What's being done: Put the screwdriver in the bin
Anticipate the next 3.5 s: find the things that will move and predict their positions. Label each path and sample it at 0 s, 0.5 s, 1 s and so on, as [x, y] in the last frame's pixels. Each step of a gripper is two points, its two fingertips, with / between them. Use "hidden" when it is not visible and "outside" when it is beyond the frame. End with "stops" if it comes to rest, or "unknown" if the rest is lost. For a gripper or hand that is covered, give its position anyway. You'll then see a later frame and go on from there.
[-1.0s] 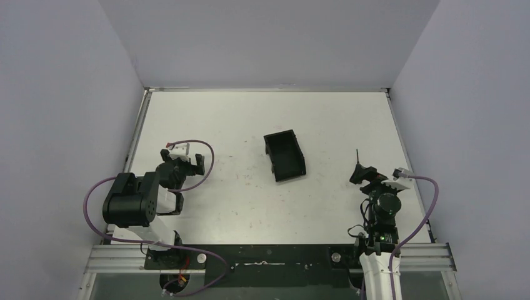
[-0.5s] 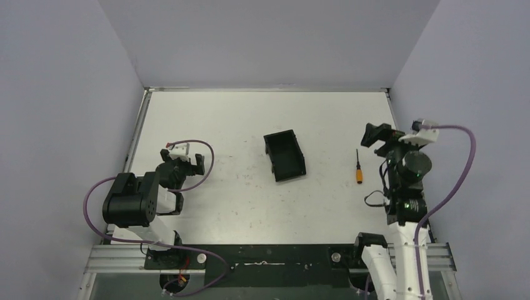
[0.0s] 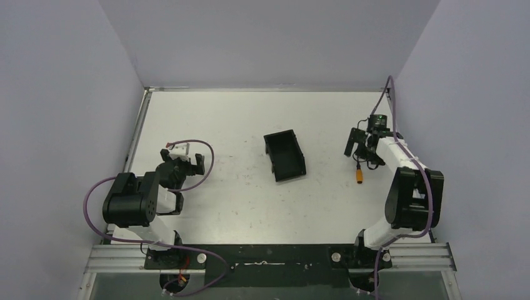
orange-handled screwdriver: [359, 167] [357, 166] [340, 121] hidden [287, 160] stops
right gripper: [347, 154]/[373, 162] [354, 168]/[360, 168] [334, 128]/[341, 129] [288, 141]/[293, 139] [286, 157]/[290, 154] [276, 142]/[300, 143] [312, 150]/[349, 152] [335, 162]/[376, 168]

